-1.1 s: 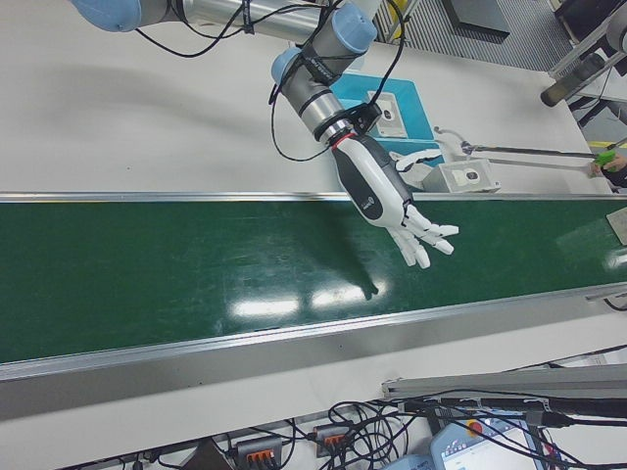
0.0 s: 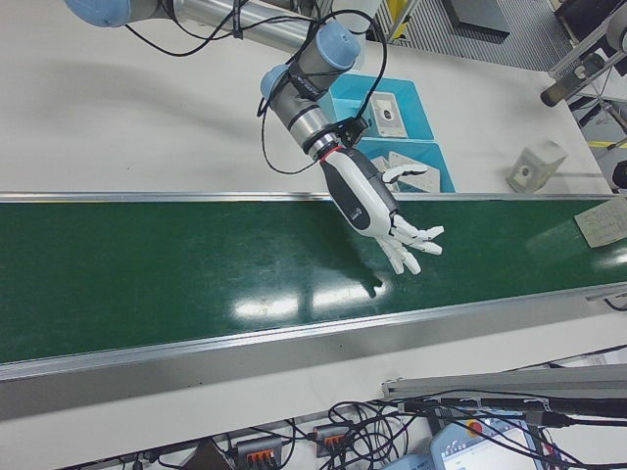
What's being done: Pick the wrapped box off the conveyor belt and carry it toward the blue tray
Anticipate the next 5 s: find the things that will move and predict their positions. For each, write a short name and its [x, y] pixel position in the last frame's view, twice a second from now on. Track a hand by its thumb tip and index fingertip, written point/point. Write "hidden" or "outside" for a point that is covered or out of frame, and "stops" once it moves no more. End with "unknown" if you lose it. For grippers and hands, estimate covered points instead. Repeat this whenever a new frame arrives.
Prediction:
large wrapped box: [623, 217] [607, 216] [593, 216] [579, 217] [559, 218] [533, 219] [516, 219] [488, 219] [463, 219] [447, 213] [433, 201]
small white carton: [536, 166] [565, 180] [577, 186] stops
small white carton: [394, 174] [406, 172] [443, 164] [498, 152] [544, 148] [563, 155] stops
small white carton: [384, 116] [384, 116] [384, 116] [384, 116] [384, 116] [381, 116] [373, 116] [419, 85] [494, 86] [535, 122] [530, 149]
green-handled reacher tool: hidden [517, 165] [541, 144] [581, 107] [581, 90] [521, 102] [495, 104] [521, 93] [567, 79] [562, 81] [503, 101]
white robot hand: [427, 168]/[443, 229] [443, 170]/[463, 219] [447, 173]/[468, 224] [443, 176]/[464, 239] [438, 179]/[459, 249] [433, 179]/[456, 251] [432, 180]/[453, 251] [429, 182]/[449, 251] [427, 184]/[446, 252] [420, 183]/[442, 244] [406, 180]/[435, 228]
human hand: outside [617, 157]/[610, 167] outside outside outside [620, 102]/[614, 113] [610, 94]/[600, 108] [612, 106]/[603, 118] [620, 120]/[613, 128] [617, 137]/[612, 144] [603, 164]/[600, 171]

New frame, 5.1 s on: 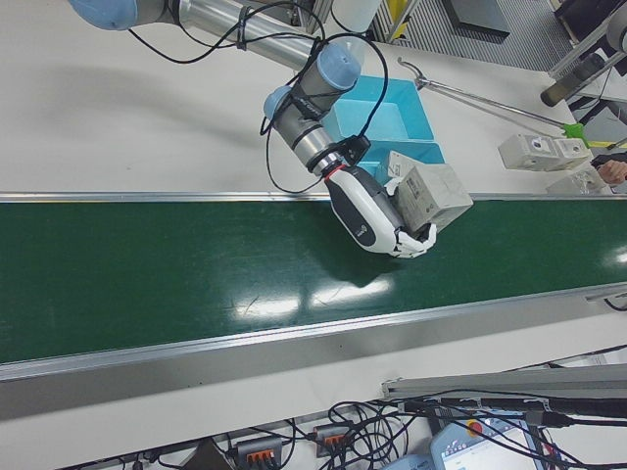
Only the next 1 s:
large wrapped box: [431, 200] [443, 147] [454, 103]
white robot hand: [404, 179]/[434, 225] [414, 131]/[448, 172] [423, 91]/[459, 128]
human hand: [602, 168]/[599, 175] [600, 170]/[598, 183] [599, 171]/[598, 190]

